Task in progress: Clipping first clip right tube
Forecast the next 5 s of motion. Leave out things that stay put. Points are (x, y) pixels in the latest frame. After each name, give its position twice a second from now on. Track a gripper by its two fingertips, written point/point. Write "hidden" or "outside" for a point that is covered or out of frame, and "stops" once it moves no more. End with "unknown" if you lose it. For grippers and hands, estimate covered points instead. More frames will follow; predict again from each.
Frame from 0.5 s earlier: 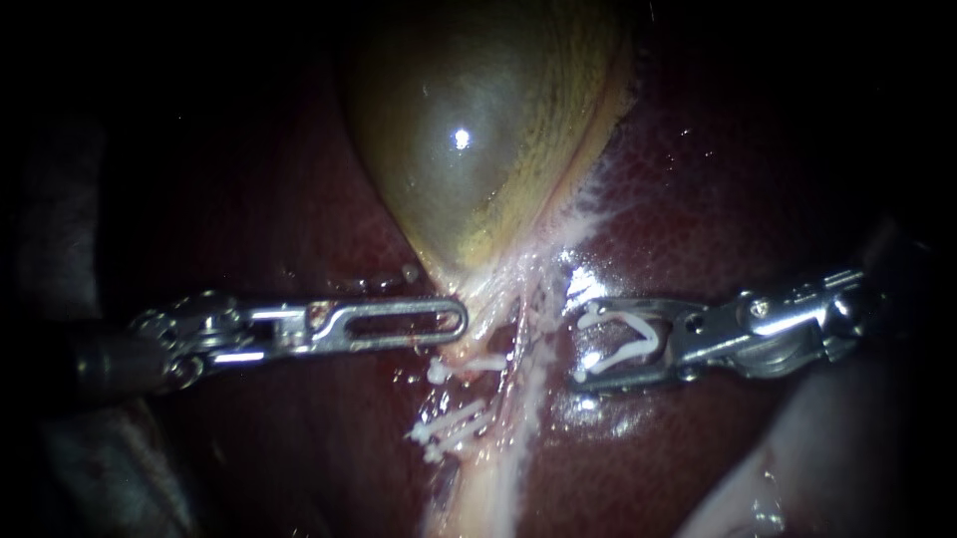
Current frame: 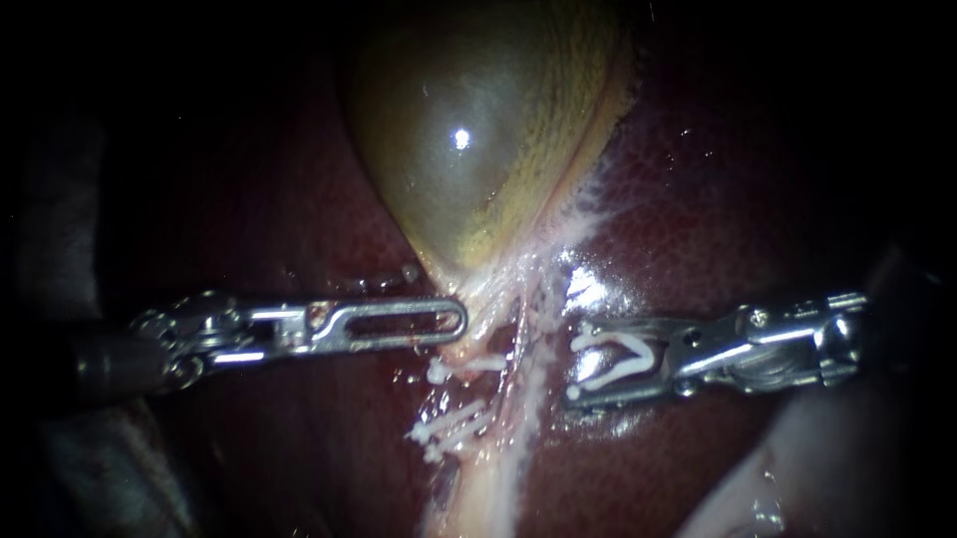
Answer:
white surgical clip: (615, 360) (593, 372) (571, 385) (558, 389) (545, 384) (529, 385) (508, 393) (490, 407) stops
left gripper: (467, 315)/(462, 324) (453, 313)/(448, 322) (439, 310)/(435, 319) (431, 308)/(426, 317) stops
right gripper: (580, 327)/(567, 402) (559, 346)/(542, 412) (538, 365)/(516, 421) (525, 372)/(504, 424) (513, 369)/(495, 418) (501, 370)/(482, 417) (483, 380)/(462, 424) (467, 396)/(445, 438) (464, 408)/(445, 444) (460, 410)/(448, 435) (457, 411)/(451, 425)

